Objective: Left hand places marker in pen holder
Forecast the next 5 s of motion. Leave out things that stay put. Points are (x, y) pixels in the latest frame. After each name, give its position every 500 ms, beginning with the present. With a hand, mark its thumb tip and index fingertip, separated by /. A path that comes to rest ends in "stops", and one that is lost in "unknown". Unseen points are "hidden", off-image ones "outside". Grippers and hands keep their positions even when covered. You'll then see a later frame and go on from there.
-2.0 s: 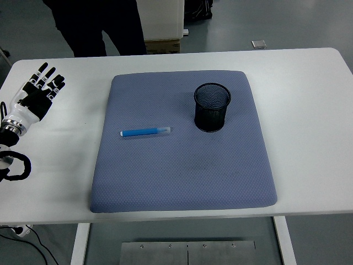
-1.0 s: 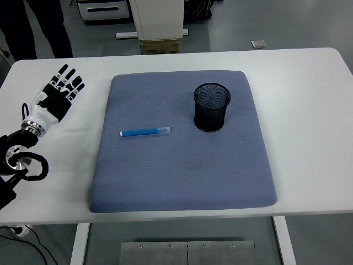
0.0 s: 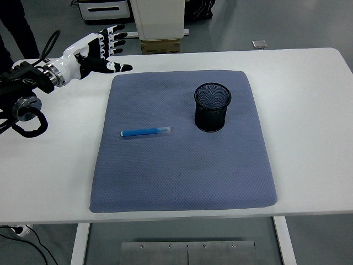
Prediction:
black and white robot hand: (131, 68)/(124, 26) (154, 99)/(159, 59) (140, 129)/(157, 89) (138, 140)/(167, 103) (142, 147)/(174, 113) (136, 149)/(168, 116) (138, 149)/(167, 121) (144, 145)/(163, 133) (148, 141)/(160, 137) (147, 139)/(161, 133) (147, 138)/(166, 129)

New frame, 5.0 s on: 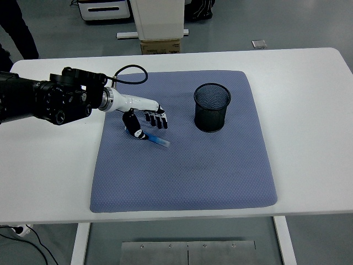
blue marker: (147, 136) (147, 136) (147, 136) (147, 137) (151, 137) (151, 134) (154, 128) (162, 113) (182, 97) (211, 93) (227, 87)
black and white robot hand: (147, 138)/(166, 128) (149, 144)/(168, 134) (151, 146)/(170, 137) (152, 146)/(167, 141) (153, 145)/(163, 144) (151, 142)/(161, 142) (155, 136)/(164, 136) (164, 122)/(174, 121) (182, 106)/(194, 105) (208, 102)/(224, 101) (226, 97)/(242, 92)

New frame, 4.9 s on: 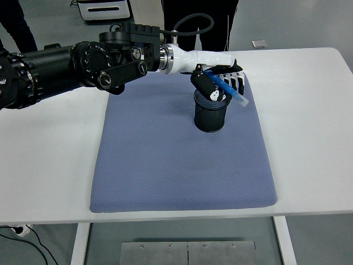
blue marker: (226, 88) (230, 86) (231, 82) (229, 76) (226, 74) (219, 103) (210, 104) stops
black and white robot hand: (225, 98)/(241, 94) (230, 95)/(246, 88) (232, 90)/(247, 80) (229, 84)/(243, 70) (226, 82)/(238, 65) (236, 83)/(236, 41) (207, 37)/(200, 6) (116, 30)/(95, 0) (59, 30)/(30, 0) (53, 32)/(25, 1) (41, 40)/(14, 12)

